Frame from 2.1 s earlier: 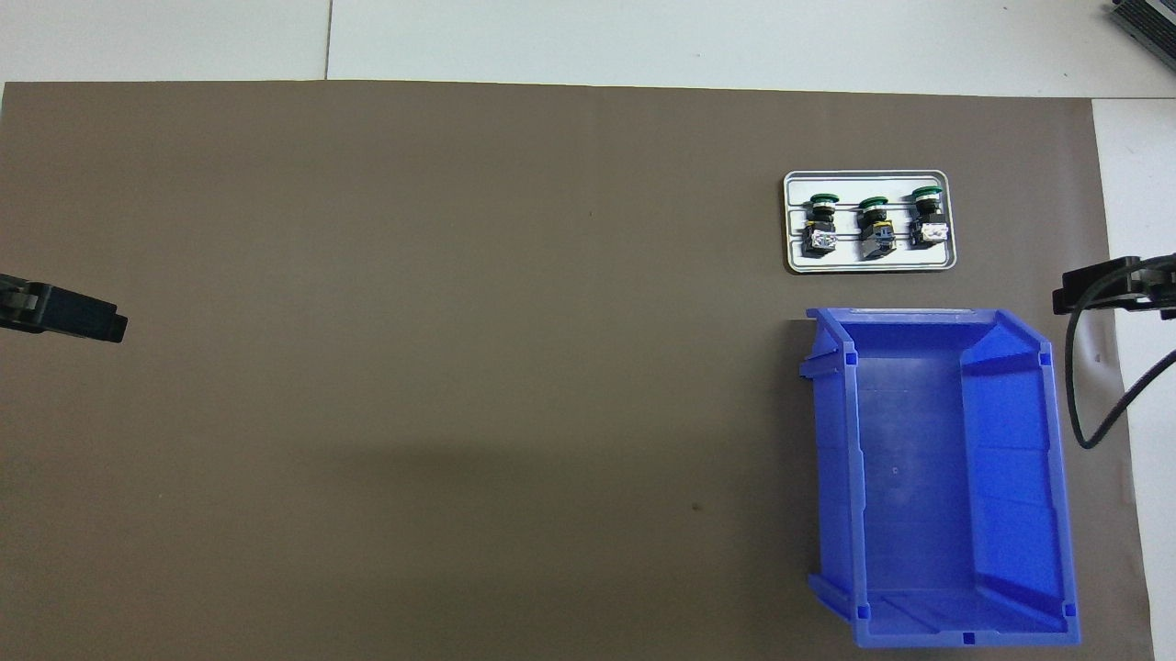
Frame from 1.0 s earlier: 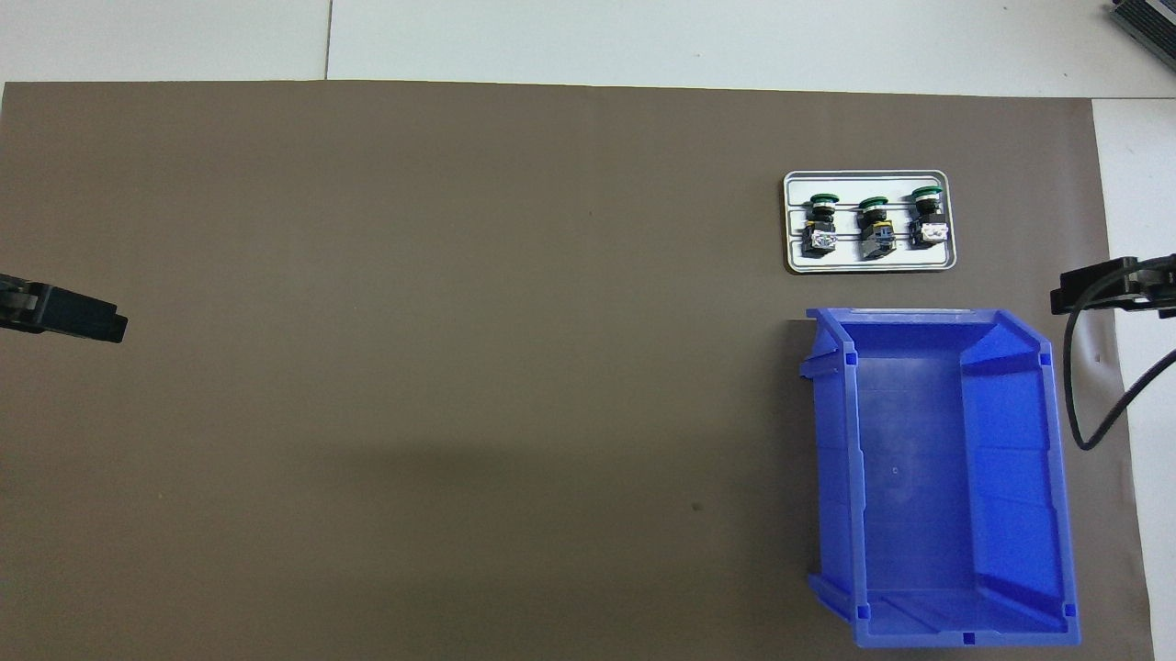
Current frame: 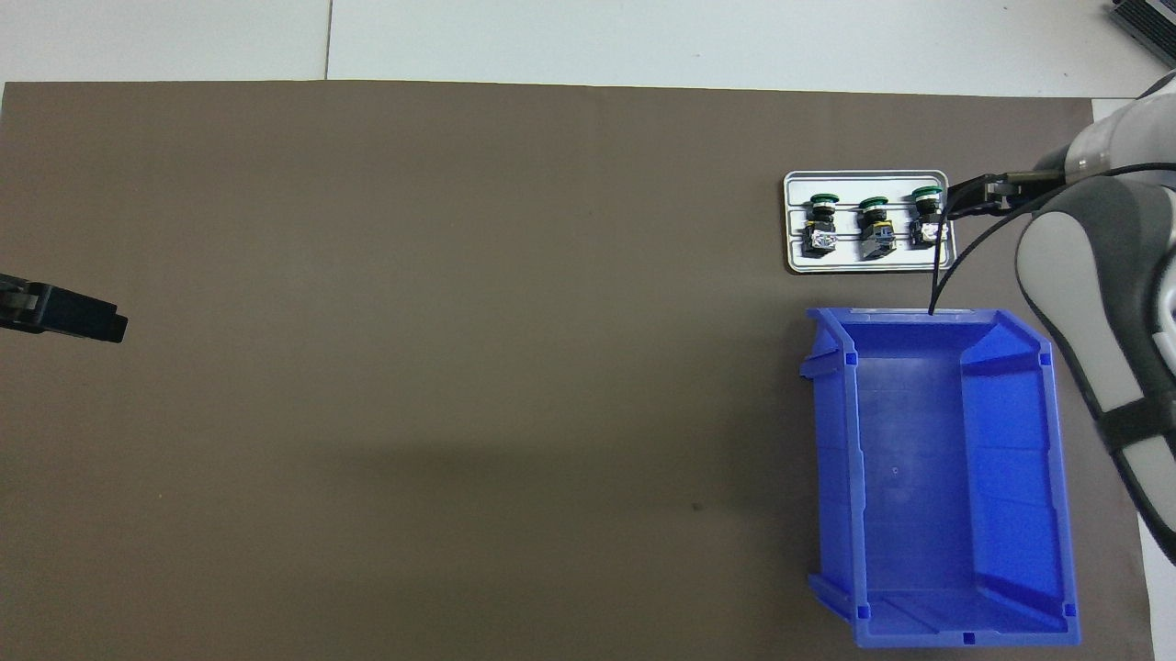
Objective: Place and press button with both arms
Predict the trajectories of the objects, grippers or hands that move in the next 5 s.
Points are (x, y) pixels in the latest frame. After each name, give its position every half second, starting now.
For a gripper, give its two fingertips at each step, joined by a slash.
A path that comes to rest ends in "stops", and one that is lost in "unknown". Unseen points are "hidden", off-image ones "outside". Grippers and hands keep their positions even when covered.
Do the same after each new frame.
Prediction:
green-capped push button: (875, 228) (875, 228) hidden (875, 228) (875, 228) (904, 179) hidden hidden hidden hidden (553, 365)
robot's right gripper: (1029, 211)/(949, 210) (936, 198)/(869, 201) (910, 225)/(848, 228) (907, 235)/(849, 237) (885, 234)/(864, 235) (906, 193)/(883, 186) (799, 192)/(781, 173) (654, 236)/(646, 211) (553, 323)/(551, 299) (552, 369)/(548, 347) (553, 378)/(550, 355)

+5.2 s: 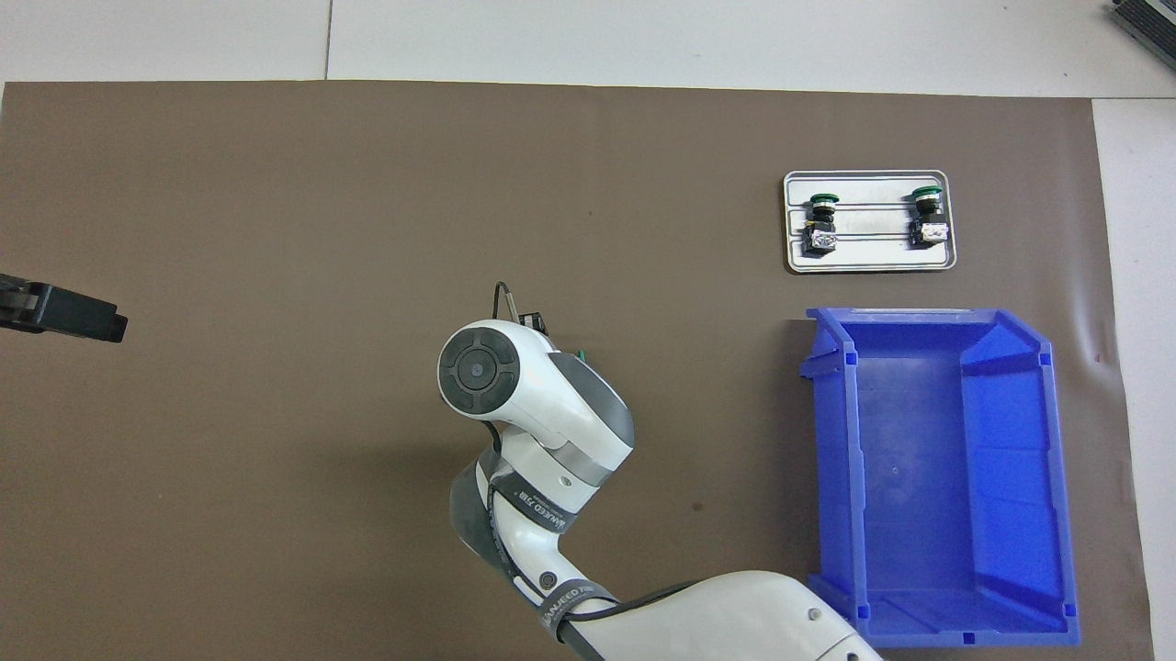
robot's left gripper: (110, 328)/(4, 311) (110, 328)/(4, 311) (112, 332)/(10, 307) (162, 337)/(78, 289) (250, 369)/(202, 292) (359, 386)/(332, 307) (455, 391)/(438, 317) (516, 398)/(496, 330) (563, 399)/(541, 336) (592, 390)/(573, 333) (600, 399)/(583, 343)
robot's right gripper: (551, 379)/(548, 357) (543, 387)/(541, 365) (555, 377)/(540, 310) (693, 291)/(657, 220) (905, 239)/(838, 189) (1108, 256)/(1011, 243) outside/(1089, 279) (1170, 306)/(1067, 289) (1150, 308)/(1047, 294) (1145, 316)/(1042, 302) (1146, 317)/(1043, 303)

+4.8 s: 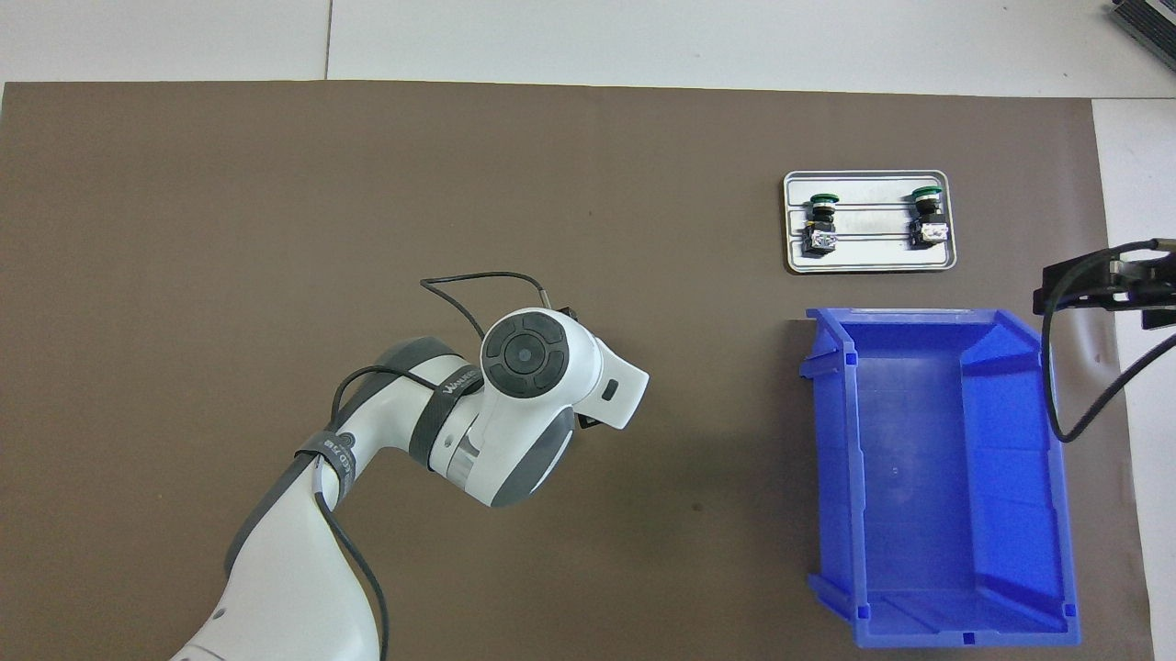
green-capped push button: hidden hidden hidden hidden hidden hidden hidden (495, 312) (486, 317) (482, 337) (478, 358)
robot's left gripper: (599, 397)/(582, 341) (596, 396)/(578, 342) (591, 399)/(574, 345) (587, 397)/(573, 352) (582, 393)/(572, 360) (576, 372)/(567, 346) (544, 340)/(531, 315) (517, 320)/(505, 297) (505, 322)/(491, 298) (480, 331)/(467, 306) (493, 359)/(481, 332)

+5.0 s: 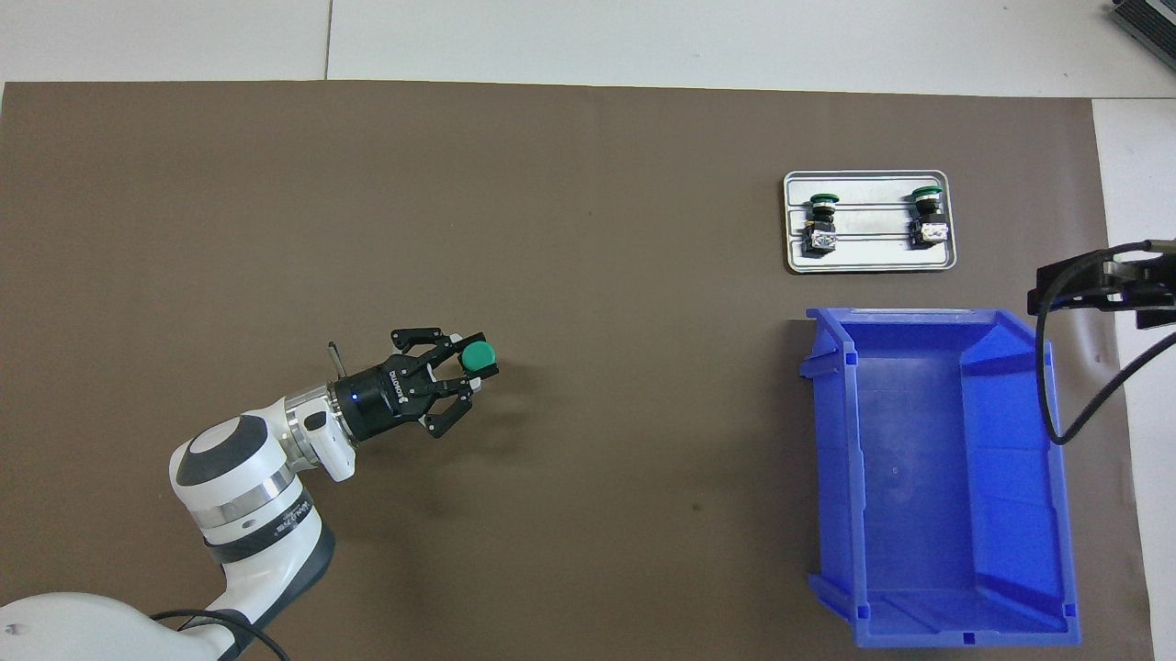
green-capped push button: (478, 358) (473, 371) (470, 380) stops
robot's left gripper: (493, 359)/(481, 333) (488, 383)/(477, 357) (484, 386)/(473, 360) (482, 390)/(468, 356) (455, 385)/(443, 347) (409, 381)/(401, 342) (339, 362)/(331, 325) (294, 366)/(267, 318) (302, 340)/(240, 325) (266, 312)/(184, 301) (356, 344)/(346, 342)

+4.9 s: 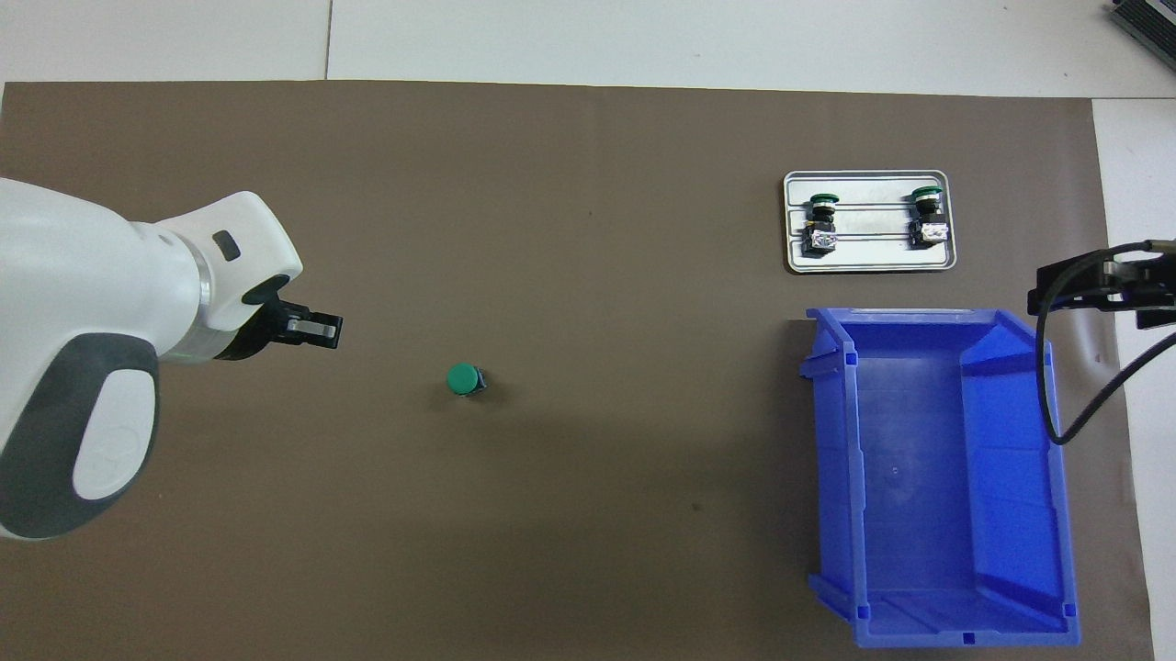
robot's left gripper: (334, 330)/(305, 324) (417, 377)/(416, 377) (442, 368)/(442, 368) (456, 367)/(456, 366) (463, 371)/(462, 371) (463, 371)/(462, 371) (463, 371)/(462, 371) (439, 358)/(435, 357) (366, 335)/(301, 323) (234, 301)/(144, 288) (138, 287)/(32, 278)
robot's right gripper: (1140, 317)/(1037, 304) (1140, 317)/(1037, 304) (1140, 317)/(1037, 304) (1140, 317)/(1037, 304) (1140, 317)/(1037, 304) (1140, 317)/(1037, 304) (1140, 317)/(1037, 304) (1140, 317)/(1037, 304) (1140, 317)/(1037, 304) (1102, 297)/(1001, 289) (877, 289)/(786, 275)

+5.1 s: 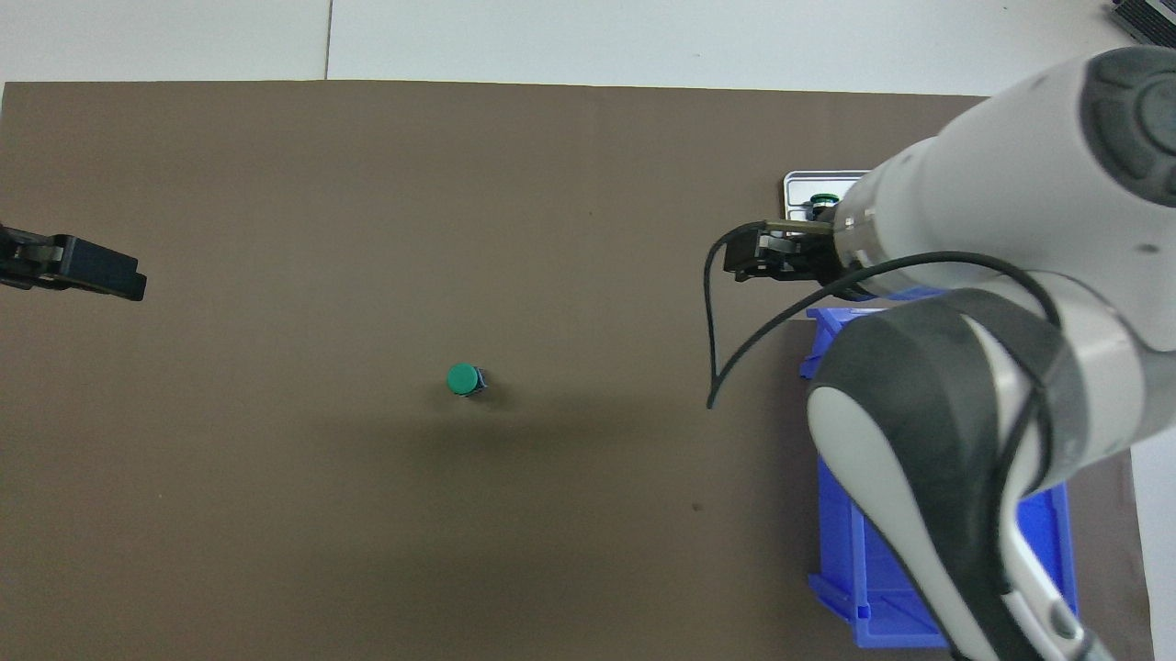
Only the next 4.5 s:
green-capped push button: (467, 380) (467, 380) hidden hidden hidden hidden hidden hidden hidden (899, 279)
robot's left gripper: (132, 286)/(25, 276) (135, 308)/(28, 298) (135, 317)/(29, 307) stops
robot's right gripper: (831, 285)/(741, 271) (585, 305)/(504, 293) (501, 349)/(425, 350) (496, 357)/(426, 361) (502, 374)/(435, 382) (499, 377)/(442, 385) (486, 379)/(457, 383) (481, 373)/(452, 377) (577, 307)/(542, 307) (851, 274)/(812, 276)

